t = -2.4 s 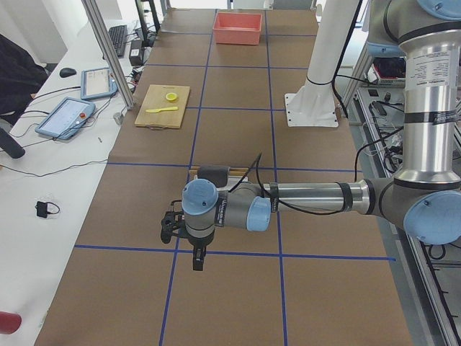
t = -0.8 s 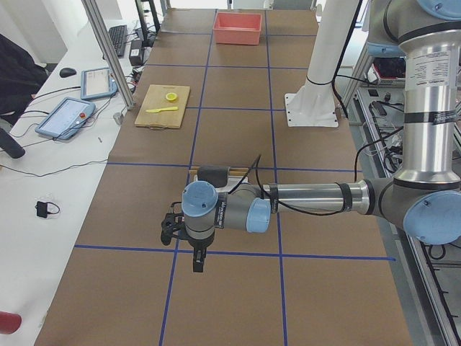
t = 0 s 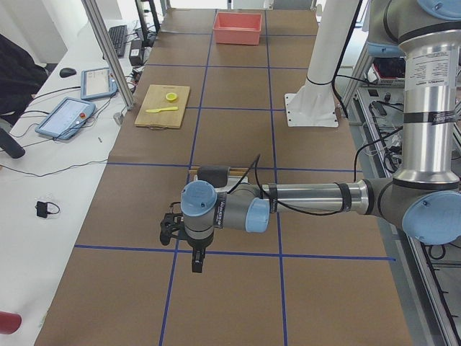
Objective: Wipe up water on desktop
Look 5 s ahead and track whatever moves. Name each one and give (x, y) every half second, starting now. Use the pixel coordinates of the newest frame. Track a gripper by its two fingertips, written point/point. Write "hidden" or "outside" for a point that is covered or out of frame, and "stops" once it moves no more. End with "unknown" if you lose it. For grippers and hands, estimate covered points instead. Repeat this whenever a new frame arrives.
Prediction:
robot's left gripper: (199, 266)/(202, 240) (192, 260)/(197, 234) (190, 256)/(195, 230) (191, 238)/(194, 213) (206, 196)/(204, 174) (217, 183)/(214, 163) (219, 183)/(217, 163) (219, 182)/(217, 166) (219, 181)/(217, 167) (220, 178)/(219, 168) (221, 177)/(220, 168)

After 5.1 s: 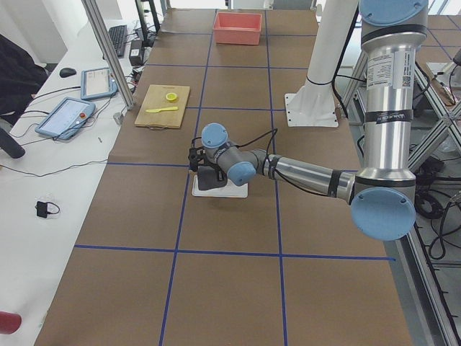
dark gray cloth: (212, 178) (214, 179) (210, 177) (202, 172) (194, 165) (179, 138) (186, 115) (198, 101) (210, 89) (219, 76) (223, 69)
robot's left gripper: (221, 177)/(220, 169) (222, 176)/(222, 171) (222, 175)/(222, 174) (218, 171)/(218, 170) (204, 156)/(203, 155) (187, 126)/(186, 125) (190, 103)/(190, 102) (201, 87)/(201, 87) (214, 76)/(213, 75) (221, 64)/(221, 64) (227, 55)/(226, 55)
robot's right gripper: (228, 7)/(228, 2) (228, 7)/(228, 2) (228, 8)/(228, 2) (228, 8)/(228, 2) (228, 10)/(228, 4) (223, 11)/(221, 6) (221, 16)/(215, 11) (222, 26)/(213, 23) (228, 41)/(216, 38) (233, 49)/(220, 46) (237, 54)/(224, 51)

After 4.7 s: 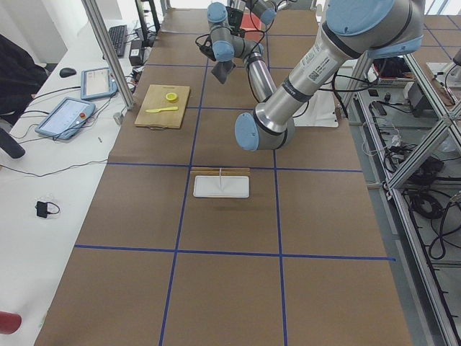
dark gray cloth: (223, 71) (223, 67) (224, 65) (224, 64) (224, 64) hidden hidden hidden hidden (214, 49) (217, 54)
robot's left gripper: (224, 60)/(224, 59) (227, 53)/(226, 53) (226, 54)/(225, 54) (225, 55)/(225, 54) (225, 54)/(224, 54) (225, 57)/(221, 53) (216, 70)/(207, 55) (205, 82)/(198, 65) (194, 104)/(192, 89) (188, 146)/(190, 131) (175, 177)/(181, 160)
robot's right gripper: (235, 52)/(222, 48) (237, 55)/(224, 51) (236, 55)/(226, 53) (232, 56)/(229, 55) (231, 55)/(231, 55) (231, 54)/(231, 54) (229, 49)/(229, 49) (225, 43)/(225, 42) (221, 35)/(221, 35) (219, 36)/(218, 36) (220, 48)/(220, 48)

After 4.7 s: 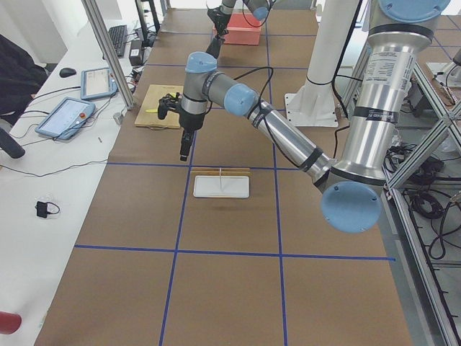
dark gray cloth: (214, 49) (220, 57) (226, 66) (236, 75) (229, 73) (222, 71) (223, 65) (228, 62) (238, 69) (247, 76) (245, 74)
robot's left gripper: (182, 162)/(187, 146) (174, 181)/(180, 164) (174, 179)/(180, 161) (183, 197)/(187, 178) (198, 222)/(201, 201) (201, 222)/(203, 201) (200, 220)/(202, 199) (200, 221)/(202, 200) (199, 222)/(202, 201) (197, 221)/(199, 199) (194, 217)/(196, 196)
robot's right gripper: (219, 40)/(218, 40) (222, 54)/(222, 53) (232, 66)/(231, 65) (244, 75)/(243, 75) (249, 79)/(249, 79) (228, 67)/(227, 67) (225, 55)/(225, 55) (235, 60)/(235, 60) (252, 72)/(252, 72) (259, 82)/(259, 81) (239, 73)/(238, 73)

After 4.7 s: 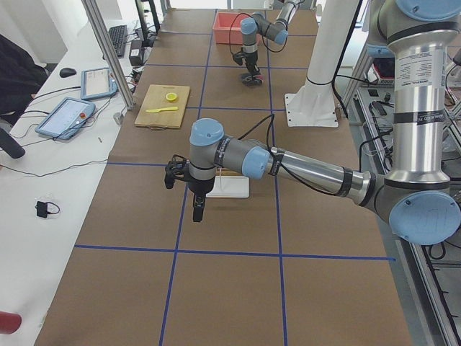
dark gray cloth: (251, 79) (240, 70) (228, 60) (219, 48) (214, 32) (224, 7) (229, 14) (233, 20) (235, 25) stops
robot's left gripper: (196, 220)/(199, 199) (192, 215)/(195, 194) (190, 212)/(193, 191) (190, 213)/(193, 191) (192, 215)/(194, 194) (196, 215)/(198, 193) (208, 233)/(211, 210) (215, 250)/(220, 226) (216, 264)/(221, 238) (218, 273)/(223, 246) (216, 268)/(218, 241)
robot's right gripper: (250, 79)/(250, 78) (233, 70)/(233, 70) (225, 58)/(225, 58) (219, 43)/(219, 43) (219, 16)/(218, 16) (227, 0)/(227, 0) (236, 0)/outside (236, 6)/(234, 4) (233, 7)/(229, 1) stops

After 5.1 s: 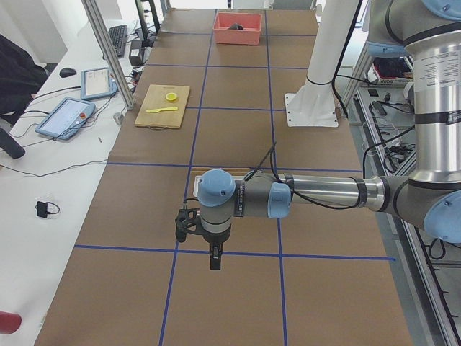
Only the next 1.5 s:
robot's left gripper: (216, 266)/(217, 239) (214, 263)/(216, 236) (211, 260)/(214, 233) (210, 257)/(212, 231)

